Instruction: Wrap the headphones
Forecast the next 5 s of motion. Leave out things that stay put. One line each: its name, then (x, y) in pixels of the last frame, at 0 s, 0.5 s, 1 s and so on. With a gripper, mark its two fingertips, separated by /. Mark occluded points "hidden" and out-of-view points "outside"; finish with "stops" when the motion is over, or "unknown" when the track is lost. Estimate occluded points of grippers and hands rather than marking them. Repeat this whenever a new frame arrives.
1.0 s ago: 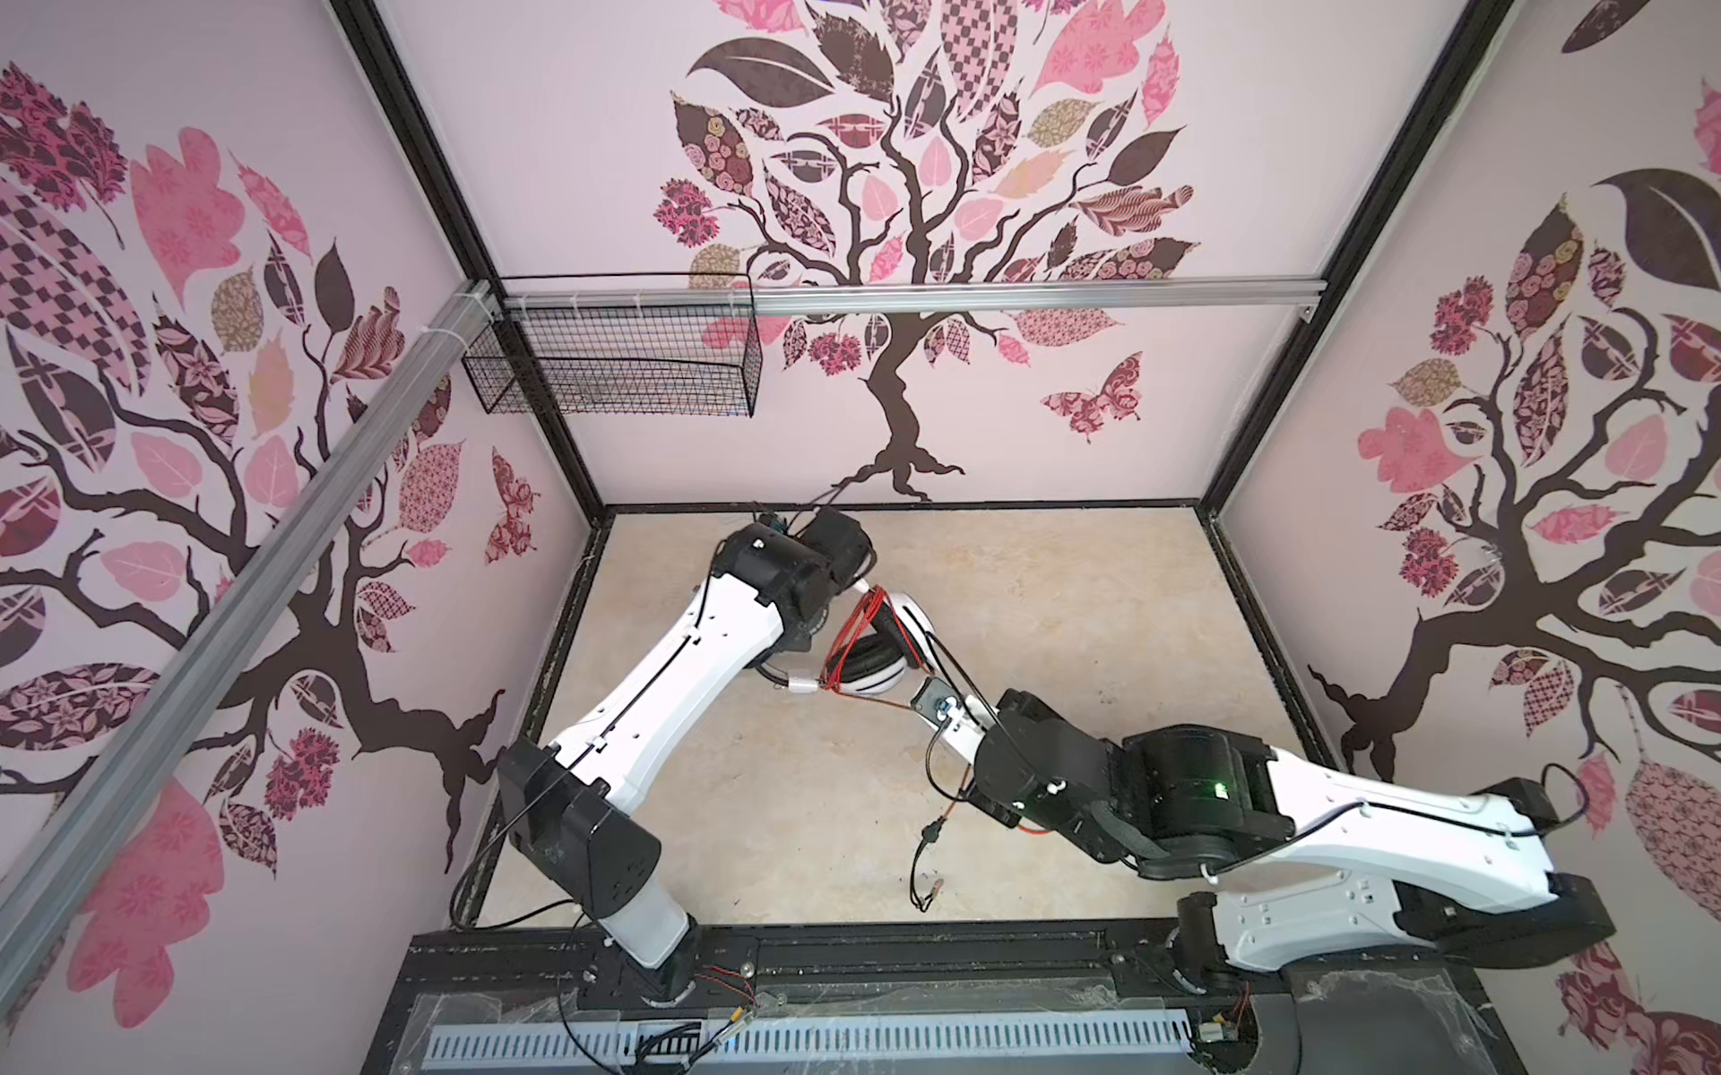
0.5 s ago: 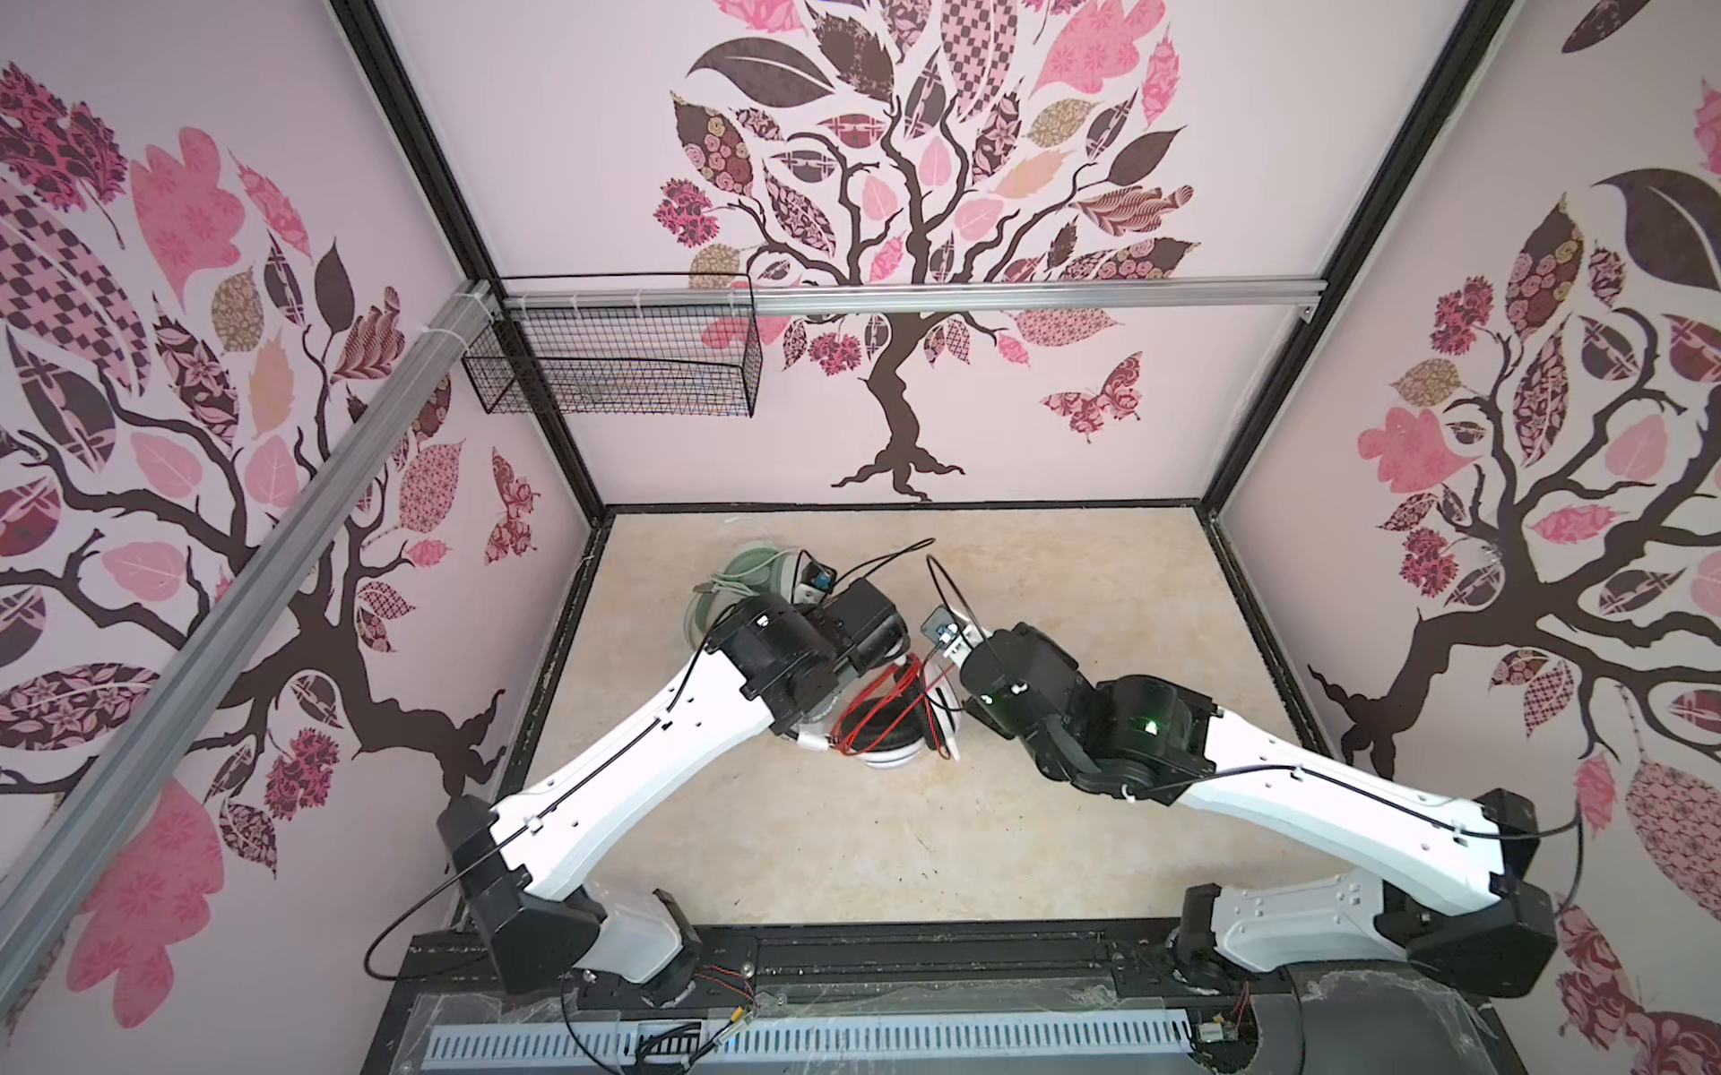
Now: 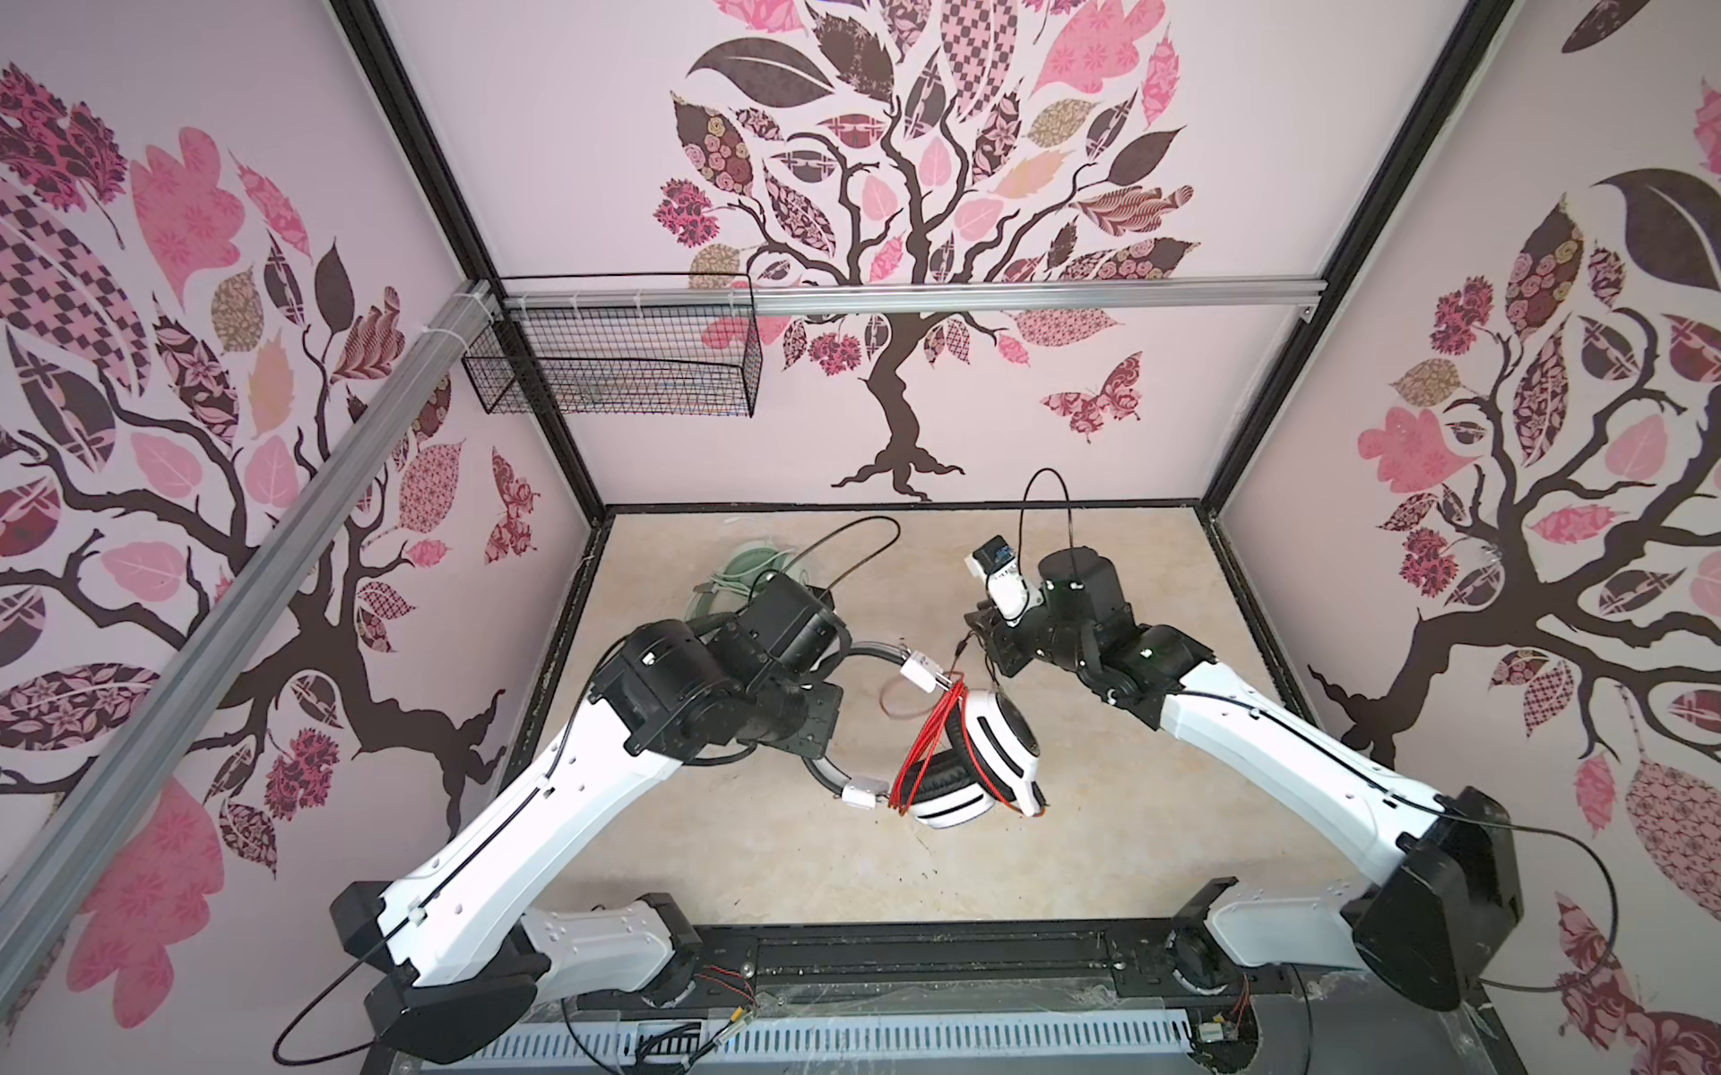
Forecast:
white and black headphones with red cable: (928, 739) (955, 631) (975, 577) (984, 569) (982, 561) (943, 529) (894, 505) (844, 530) (822, 589) (858, 680) (903, 689)
robot's left gripper: (815, 715)/(817, 716) (839, 623)/(841, 624) (853, 575)/(855, 575) (865, 566)/(867, 566) (860, 561)/(862, 561) (849, 559)/(851, 559) (792, 517)/(794, 517) (754, 545)/(755, 545) (709, 602)/(711, 602) (762, 666)/(764, 666) (784, 666)/(786, 666)
robot's right gripper: (964, 619)/(976, 609) (952, 680)/(972, 665) (1014, 701)/(1040, 690) (976, 751)/(1007, 735) (943, 746)/(977, 735) (952, 748)/(954, 748) (963, 828)/(964, 827) (920, 937)/(921, 935) (928, 899)/(929, 897) (1015, 655)/(1016, 653) (968, 696)/(969, 695)

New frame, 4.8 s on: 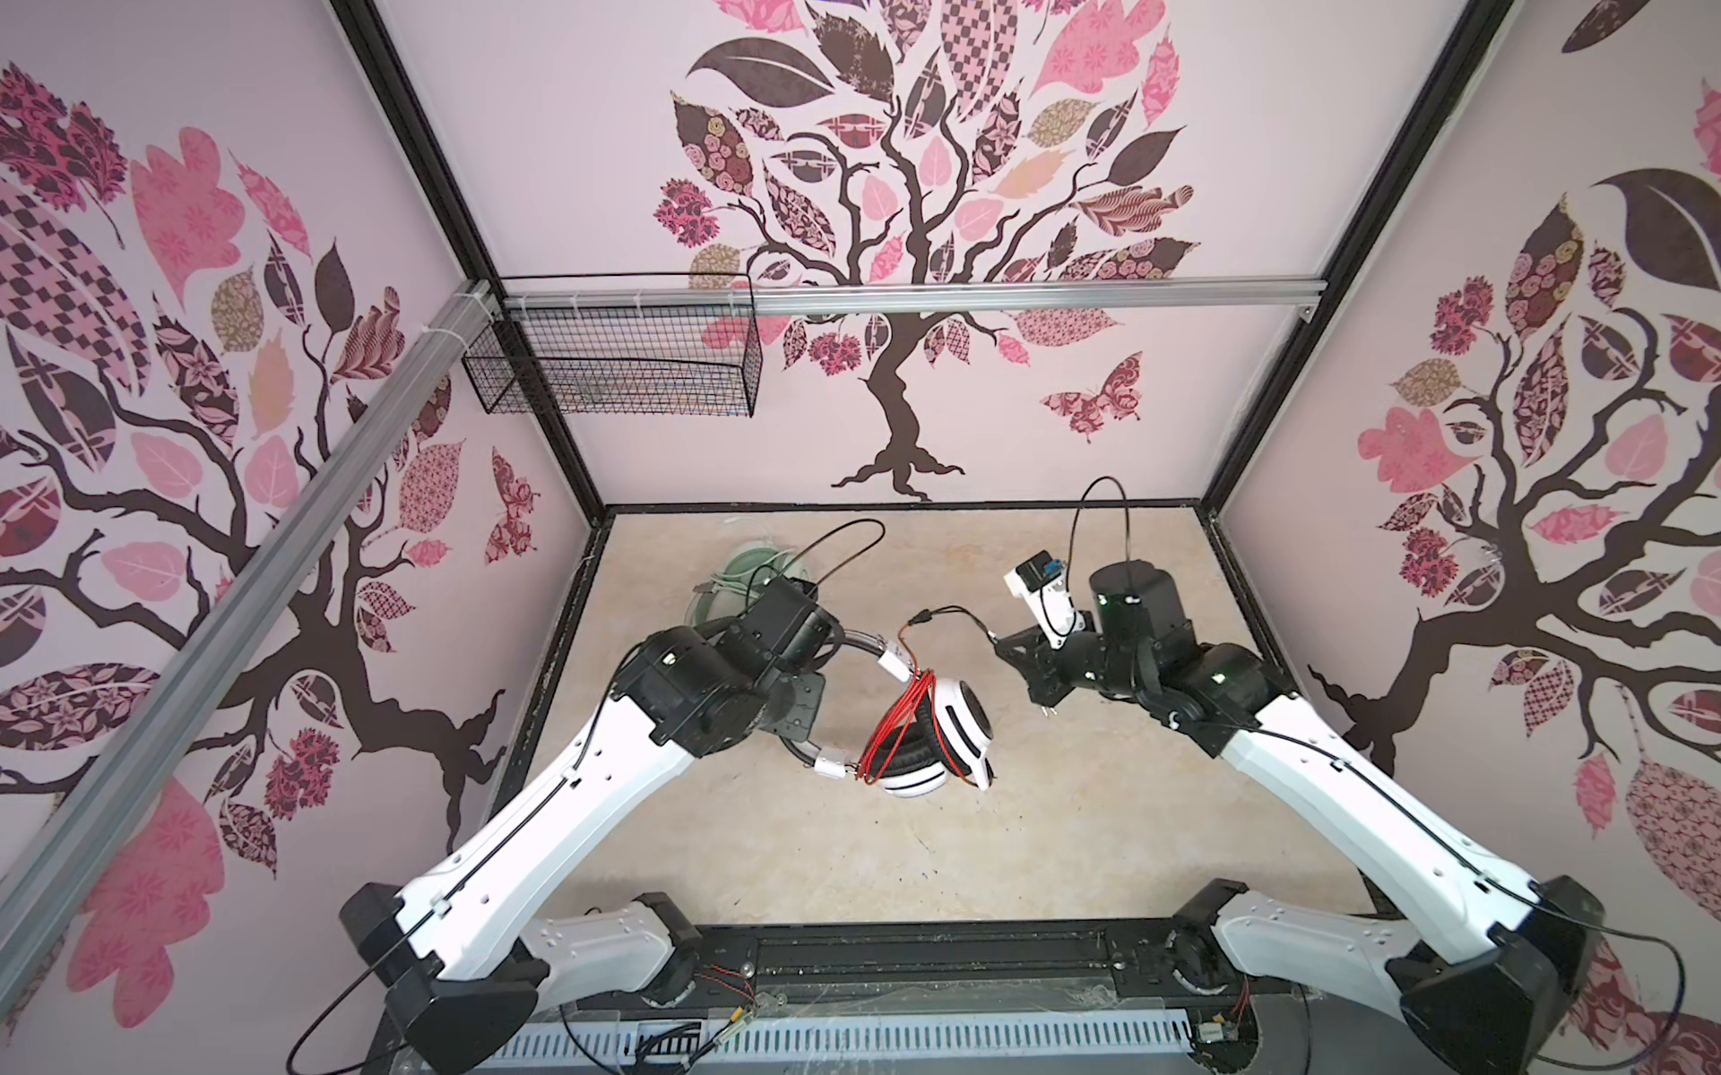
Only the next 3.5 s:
white and black headphones with red cable: (895, 720) (913, 642) (910, 689) (918, 704) stops
robot's left gripper: (788, 691)/(790, 692) (814, 650)/(816, 649) (821, 727)/(822, 726) (830, 737)/(854, 732) (759, 653)/(826, 634) (654, 659)/(721, 644) (630, 661)/(691, 644) (666, 637)/(728, 632)
robot's right gripper: (995, 649)/(996, 648) (942, 733)/(943, 732) (948, 776)/(949, 776) (951, 796)/(956, 796) (1000, 717)/(1053, 715) (1083, 695)/(1151, 690) (1107, 635)/(1175, 644) (1110, 637)/(1177, 648)

